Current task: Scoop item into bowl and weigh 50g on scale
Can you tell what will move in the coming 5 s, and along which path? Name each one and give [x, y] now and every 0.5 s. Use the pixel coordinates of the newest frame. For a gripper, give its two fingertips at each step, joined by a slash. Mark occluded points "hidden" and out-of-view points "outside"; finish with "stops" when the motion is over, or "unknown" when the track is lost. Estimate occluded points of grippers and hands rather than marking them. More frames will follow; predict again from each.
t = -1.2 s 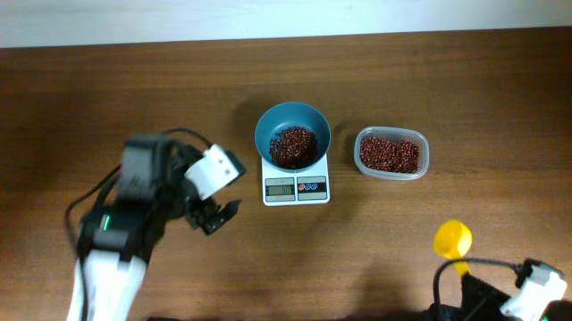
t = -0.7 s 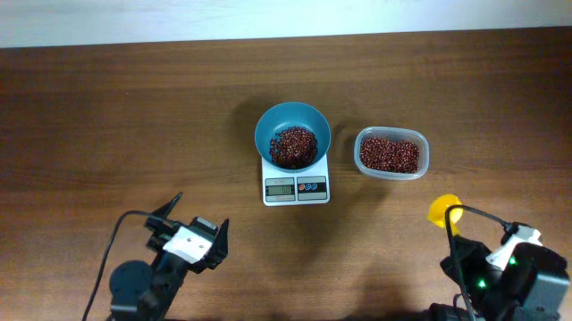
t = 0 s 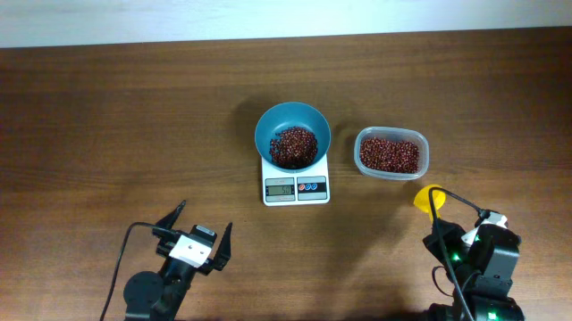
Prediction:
yellow measuring scoop: [433, 212] [429, 215] [433, 231] [433, 231] [434, 235] stops
robot's left gripper: [185, 203]/[229, 223] [212, 209]/[250, 240] [214, 209]/[252, 241] [214, 209]/[252, 241] [214, 209]/[252, 241] [214, 209]/[252, 241] [214, 209]/[252, 241] [214, 209]/[252, 241] [214, 209]/[252, 241] [213, 209]/[251, 240] [160, 201]/[209, 207]
robot's right gripper: [438, 222]/[438, 222] [429, 222]/[437, 231] [422, 228]/[448, 259] [443, 231]/[472, 266] [442, 193]/[477, 223] [438, 178]/[481, 197] [430, 187]/[484, 189] [413, 189]/[461, 189] [406, 193]/[454, 190] stops

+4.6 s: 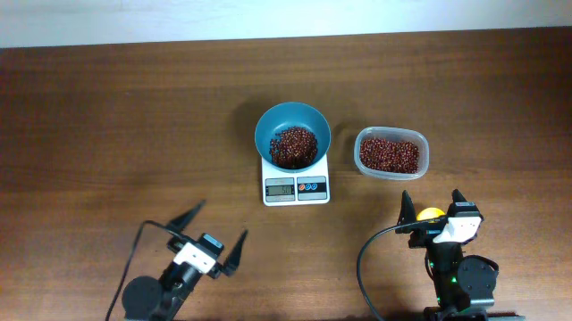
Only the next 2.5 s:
robot's left gripper: [205, 203]/[246, 231] [156, 202]/[205, 206] [148, 203]/[198, 205] stops

